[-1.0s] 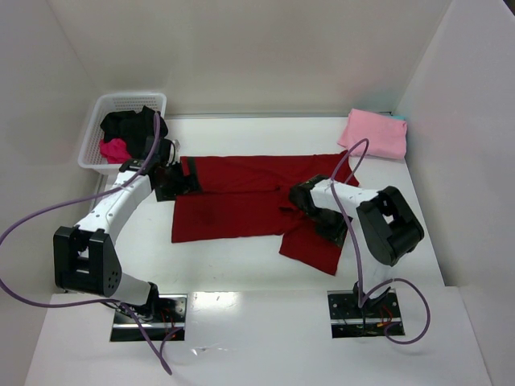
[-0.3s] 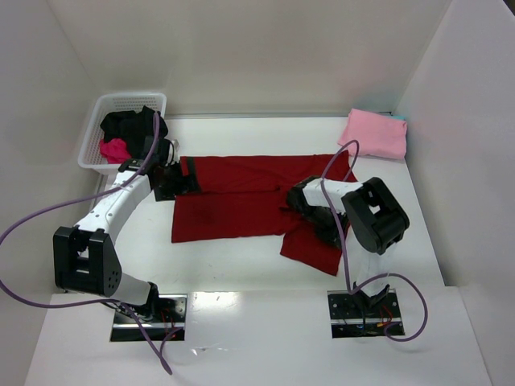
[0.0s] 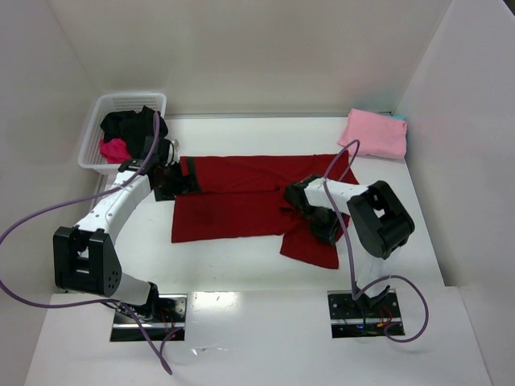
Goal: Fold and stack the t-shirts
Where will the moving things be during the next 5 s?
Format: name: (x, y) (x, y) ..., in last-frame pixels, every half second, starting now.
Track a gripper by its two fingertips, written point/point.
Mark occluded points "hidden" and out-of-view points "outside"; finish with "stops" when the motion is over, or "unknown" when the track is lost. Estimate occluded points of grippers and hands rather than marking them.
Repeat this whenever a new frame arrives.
robot's left gripper: (175, 198)/(200, 191) (175, 198)/(200, 191) (176, 198)/(201, 192) (174, 199)/(199, 192) (169, 217)/(194, 207) (166, 233)/(192, 223) (165, 239)/(190, 229) (166, 242)/(190, 231) (168, 247)/(190, 235) (179, 239)/(186, 235) (181, 235)/(181, 235)
robot's right gripper: (327, 240)/(335, 244) (312, 232)/(327, 242) (314, 236)/(320, 240) (320, 239)/(320, 239) (329, 239)/(329, 239) (330, 234)/(330, 234) stops

